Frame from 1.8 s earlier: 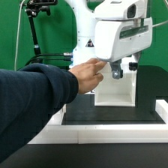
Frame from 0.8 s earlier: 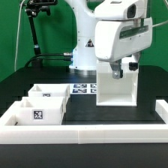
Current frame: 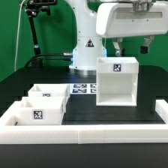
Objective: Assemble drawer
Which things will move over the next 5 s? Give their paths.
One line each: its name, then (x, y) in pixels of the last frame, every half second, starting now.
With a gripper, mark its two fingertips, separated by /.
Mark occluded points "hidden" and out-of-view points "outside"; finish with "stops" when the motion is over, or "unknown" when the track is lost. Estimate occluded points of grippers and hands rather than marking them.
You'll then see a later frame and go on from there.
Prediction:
white drawer housing: (117, 81) (117, 81) (117, 81) (117, 81) (116, 81) (116, 82) (117, 88) (118, 94) (118, 95) (120, 99) (121, 98)
gripper: (123, 56)/(142, 54) (119, 55)/(141, 54) (118, 60)/(141, 60) (124, 67)/(147, 66) (131, 67)/(140, 66) (135, 66)/(136, 66) (136, 67)/(137, 67) (138, 76)/(140, 76) (139, 77)/(141, 77) (143, 80)/(145, 80) (145, 81)/(147, 80)

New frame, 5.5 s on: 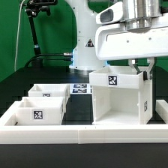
white drawer housing: (122, 96) (128, 96) (135, 95) (138, 96) (142, 98) (144, 98) (145, 100) (145, 100) stops
gripper: (143, 80)/(145, 80) (144, 80)/(145, 79) (140, 79)/(141, 79) (140, 82)/(141, 82) (143, 84)/(144, 85) (147, 86)/(148, 86) (148, 86)/(149, 87) (150, 89)/(151, 89) (148, 88)/(152, 90) (144, 86)/(158, 93) (136, 66)/(155, 67)

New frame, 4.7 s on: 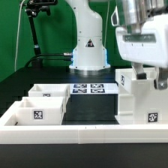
gripper: (143, 84)/(159, 90) (127, 60)/(148, 59) (117, 64)/(144, 62) (78, 69)/(109, 65) (66, 74)/(95, 69) (60, 84)/(88, 82) (52, 93)/(79, 92) (51, 96)/(78, 96) (51, 106)/(76, 106) (50, 110)/(75, 111) (57, 111)/(68, 111)

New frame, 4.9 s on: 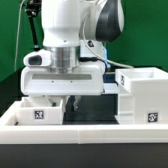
small white drawer with knob: (41, 111) (41, 110) (43, 107) (50, 100) (53, 102) (62, 105) (71, 108) (77, 109) (85, 111) (92, 112) (98, 113)
gripper: (53, 110)/(72, 111) (62, 111)/(63, 111) (62, 111)/(63, 111) (69, 99)/(71, 99) (68, 102)/(69, 102) (68, 104)/(69, 103) (67, 104)/(68, 104) (67, 104)/(67, 103) (75, 105)/(75, 104) (77, 107)/(77, 107) (86, 110)/(86, 110)

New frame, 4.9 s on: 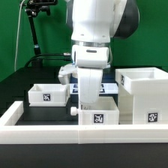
small white drawer with knob: (97, 113) (101, 114) (104, 115) (108, 115) (111, 115) (114, 115) (117, 115) stops
gripper: (84, 110)/(84, 109) (89, 112)/(88, 112) (91, 113)/(90, 112) (97, 113)/(96, 112) (97, 113)/(97, 112) (101, 113)/(100, 113) (102, 111)/(101, 108) (100, 98)/(96, 89) (78, 111)/(74, 100) (75, 120)/(73, 108) (80, 118)/(78, 105)

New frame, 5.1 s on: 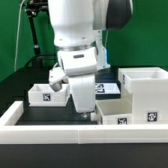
small white drawer with knob: (117, 115) (121, 114) (120, 115) (123, 115) (136, 115) (143, 115) stops
gripper: (84, 117)/(81, 105) (90, 115)/(91, 102) (89, 115)/(90, 102) (90, 116)/(88, 103) (106, 116)/(101, 103) (112, 116)/(108, 103) (88, 111)/(88, 99) (82, 99)/(84, 88) (79, 99)/(82, 88) (63, 91)/(71, 83) (56, 90)/(72, 83)

